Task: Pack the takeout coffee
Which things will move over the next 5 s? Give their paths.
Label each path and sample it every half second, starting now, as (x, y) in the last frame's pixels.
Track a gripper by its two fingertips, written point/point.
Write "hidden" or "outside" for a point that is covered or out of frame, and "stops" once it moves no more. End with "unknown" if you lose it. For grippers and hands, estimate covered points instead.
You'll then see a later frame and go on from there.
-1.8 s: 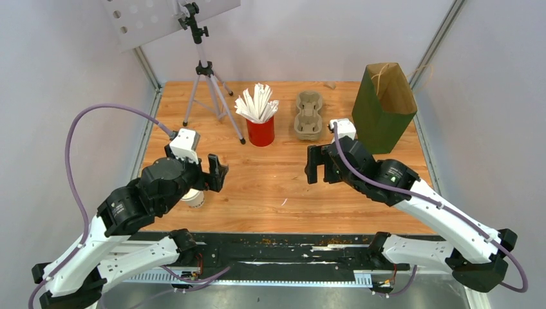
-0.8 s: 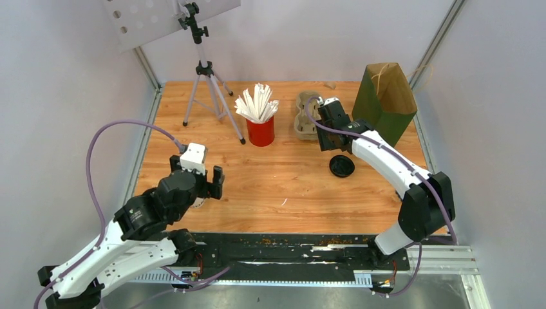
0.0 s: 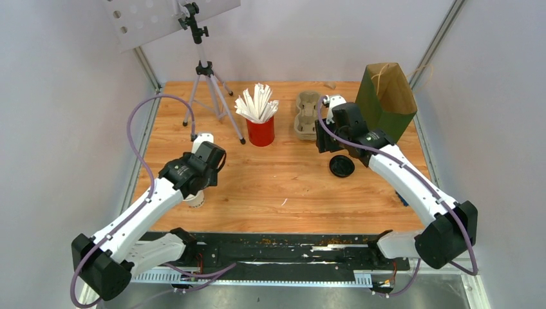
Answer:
white paper cup: (192, 195) (193, 194) (194, 190) (193, 190) (193, 190) (192, 190) (192, 189) (200, 185) (216, 180) (229, 180) (229, 172)
white paper cup: (193, 197) (194, 196) (195, 193) (194, 192) (194, 192) (193, 192) (192, 191) (203, 187) (220, 183) (233, 182) (233, 173)
robot's left gripper: (193, 177)/(208, 177) (199, 180)/(203, 180) (201, 176)/(201, 176) (194, 173)/(198, 173) (197, 174)/(202, 174) (195, 175)/(203, 175) (197, 176)/(202, 176) (204, 175)/(204, 175) (219, 170)/(219, 170) (231, 169)/(231, 169) (232, 163)/(232, 163)
robot's right gripper: (318, 144)/(330, 141) (318, 144)/(330, 140) (317, 145)/(329, 142) (317, 146)/(329, 143) (315, 147)/(327, 144) (313, 148)/(325, 145) (312, 150)/(324, 146) (307, 152)/(320, 148) (260, 179)/(272, 156) (234, 186)/(240, 159) (228, 182)/(234, 158)

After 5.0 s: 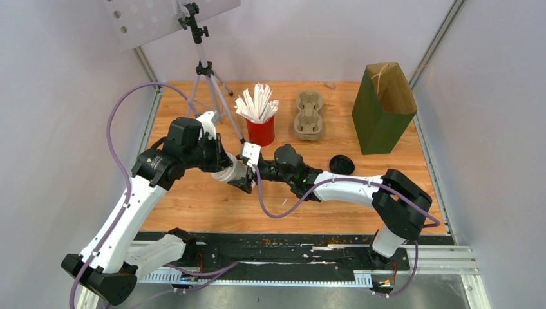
robot's left gripper: (231, 163)/(231, 163) (218, 160)/(218, 160) (213, 159)/(221, 160) (218, 165)/(226, 166) (222, 166)/(222, 166) (216, 167)/(216, 167) (210, 164)/(210, 164) (204, 154)/(207, 154) (204, 156)/(220, 157) (217, 158)/(228, 158) (225, 156)/(225, 156)
robot's right gripper: (228, 181)/(234, 158) (221, 179)/(226, 158) (222, 185)/(227, 164) (221, 179)/(226, 158) (221, 180)/(226, 158) (218, 180)/(222, 158) (217, 179)/(221, 157) (225, 192)/(228, 172) (225, 180)/(230, 158) (227, 177)/(232, 154) (227, 181)/(233, 151)

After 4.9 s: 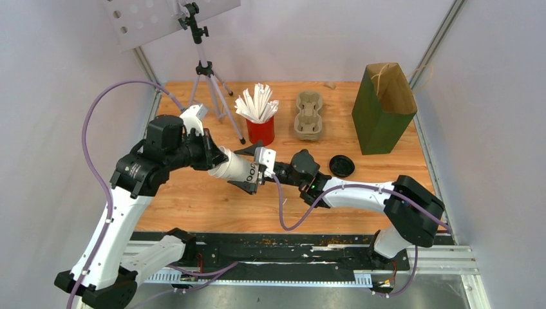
white paper cup: (230, 166) (224, 166) (218, 165) (209, 166) (207, 169) (210, 160) (249, 167) (273, 163) (267, 169) (268, 179) (270, 178)
white paper cup: (237, 169) (230, 167) (225, 167) (219, 170) (228, 172) (243, 167) (247, 172) (247, 172) (242, 173) hidden hidden
robot's left gripper: (226, 157)/(226, 157) (220, 158)/(220, 158) (218, 159)/(218, 159) (214, 159)/(214, 159) (215, 166)/(215, 166) (210, 153)/(210, 153) (250, 161)/(250, 161) (280, 156)/(280, 156) (265, 166)/(265, 166) (274, 176)/(274, 176) (271, 167)/(287, 175)
robot's right gripper: (227, 180)/(234, 152) (218, 180)/(225, 150) (214, 171)/(222, 150) (218, 173)/(225, 159) (223, 177)/(232, 166) (233, 173)/(246, 159) (286, 158)/(308, 141) (310, 157)/(335, 142) (307, 162)/(333, 146) (311, 167)/(337, 156) (316, 169)/(343, 158)

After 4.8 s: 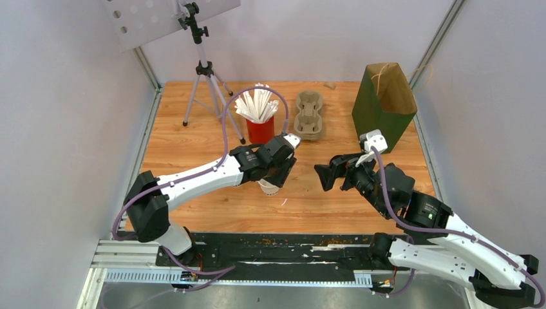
robot's left gripper: (275, 175)/(284, 180) (240, 141)/(264, 147) (220, 167)/(243, 178) stops
robot's right gripper: (315, 166)/(342, 156) (311, 169)/(338, 157) (334, 165)/(341, 163) (331, 170)/(335, 169) (331, 171)/(335, 170) (333, 170)/(334, 170) (333, 164)/(336, 163) (333, 169)/(336, 168) stops

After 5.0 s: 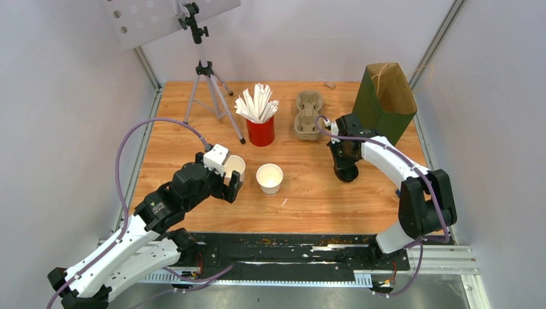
black cup lid: (346, 171) (343, 174) (343, 176) (339, 177) (310, 171) (276, 171) (259, 174) (258, 176) (256, 174) (255, 160) (264, 169)
robot's left gripper: (219, 170)/(241, 182) (219, 170)/(241, 182) (220, 170)/(242, 182) (220, 170)/(242, 182) (231, 168)/(249, 186) (251, 164)/(262, 192) (251, 160)/(262, 188) (253, 163)/(263, 188) (251, 165)/(260, 188) (247, 148)/(261, 165) (258, 159)/(273, 173)
robot's right gripper: (336, 169)/(337, 169) (332, 172)/(333, 172) (332, 175)/(333, 174) (331, 175)/(332, 175) (315, 164)/(316, 164) (270, 170)/(271, 169) (259, 173)/(260, 173) (257, 174)/(257, 174) (258, 175)/(262, 171) (280, 170)/(297, 161) (297, 172)/(319, 162)

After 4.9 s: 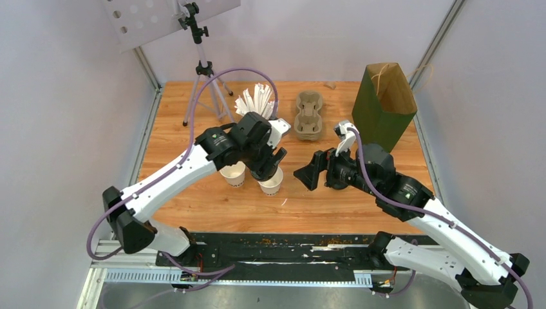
black cup lid: (264, 168) (268, 174) (269, 176) (269, 177) (269, 176) (269, 175) (270, 175) (271, 176) (273, 179) stops
robot's left gripper: (257, 157)/(272, 172) (262, 164)/(277, 177) (264, 166)/(278, 179) (264, 165)/(280, 182) (258, 145)/(278, 160) (240, 159)/(255, 164) (252, 163)/(261, 166) (255, 169)/(263, 172) (262, 173)/(266, 175) stops
robot's right gripper: (294, 172)/(316, 163) (303, 173)/(324, 162) (304, 174)/(325, 162) (303, 174)/(325, 163) (294, 182)/(313, 172) (283, 174)/(292, 171) (280, 166)/(286, 164) (277, 168)/(283, 166) (279, 169)/(282, 167) (283, 174)/(286, 172) (284, 174)/(286, 173)

